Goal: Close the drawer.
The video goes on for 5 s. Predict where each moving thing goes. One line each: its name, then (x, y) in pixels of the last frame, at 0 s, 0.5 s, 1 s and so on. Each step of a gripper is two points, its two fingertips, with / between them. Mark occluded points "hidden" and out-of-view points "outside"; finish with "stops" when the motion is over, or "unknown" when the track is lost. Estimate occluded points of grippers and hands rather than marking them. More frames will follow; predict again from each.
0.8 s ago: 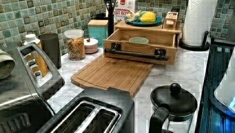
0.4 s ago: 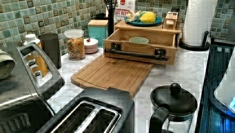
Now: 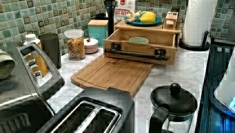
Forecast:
wooden drawer with black handle: (141, 46) (141, 46) (141, 46) (141, 46) (141, 46) (141, 46) (141, 46) (142, 45) (143, 42) (145, 39) (146, 37)
black robot gripper: (111, 27)/(112, 26) (110, 33)/(111, 32) (111, 41)/(112, 40) (114, 51)/(116, 50) (117, 62)/(119, 60) (122, 64)/(124, 62) (127, 62)/(128, 61) (131, 60)/(132, 58) (134, 56)/(135, 54) (138, 50)/(138, 49) (139, 48)/(140, 46)

